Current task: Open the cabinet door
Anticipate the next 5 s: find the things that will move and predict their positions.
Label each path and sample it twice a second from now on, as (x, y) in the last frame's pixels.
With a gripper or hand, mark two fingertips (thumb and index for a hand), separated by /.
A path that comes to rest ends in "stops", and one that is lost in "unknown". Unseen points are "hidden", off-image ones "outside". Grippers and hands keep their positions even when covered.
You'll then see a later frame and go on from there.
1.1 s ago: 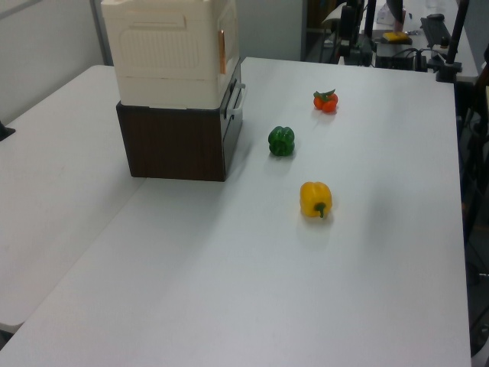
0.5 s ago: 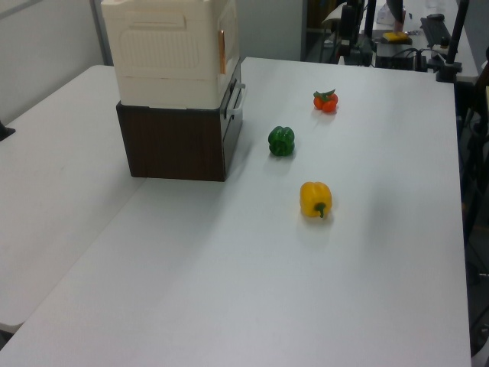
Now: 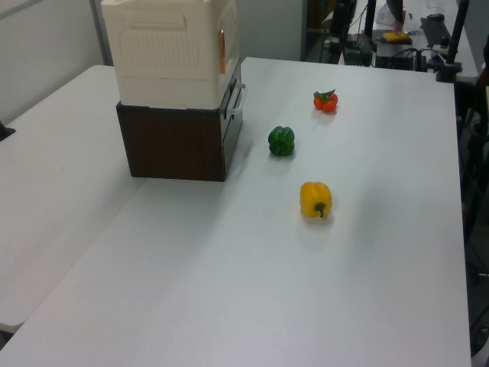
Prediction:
cream cabinet door with copper handle: (227, 39) (227, 39) (227, 39) (227, 39) (227, 39) (226, 38) (226, 38) (228, 39) (240, 39) (258, 35) (276, 29)
black robot gripper: (333, 52)/(335, 42) (293, 49)/(297, 40) (255, 54)/(262, 44) (233, 52)/(241, 42) (219, 50)/(225, 41) (220, 48)/(222, 44) (220, 48)/(222, 45) (226, 47)/(227, 44) (248, 46)/(250, 43) (280, 43)/(280, 40) (311, 35)/(309, 32)
human hand: outside outside (486, 32)/(484, 28) (481, 27)/(485, 31) (477, 27)/(483, 32) (476, 27)/(482, 32) (480, 28)/(485, 33) (487, 30)/(487, 34) outside outside outside

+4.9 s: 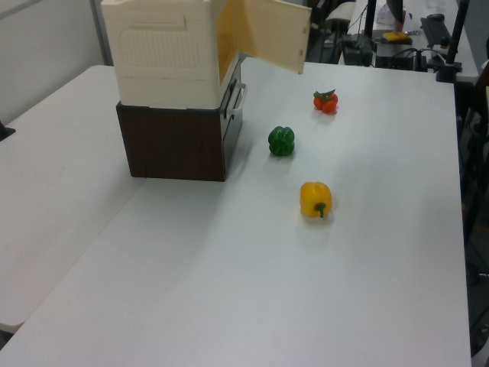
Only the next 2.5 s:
cream cabinet door with copper handle: (274, 31) (283, 23) (285, 19) stops
black robot gripper: (306, 37)/(305, 34) (325, 28)/(323, 24) (345, 21)/(341, 15) (377, 9)/(375, 3) (357, 21)/(357, 13) (336, 48)/(338, 38)

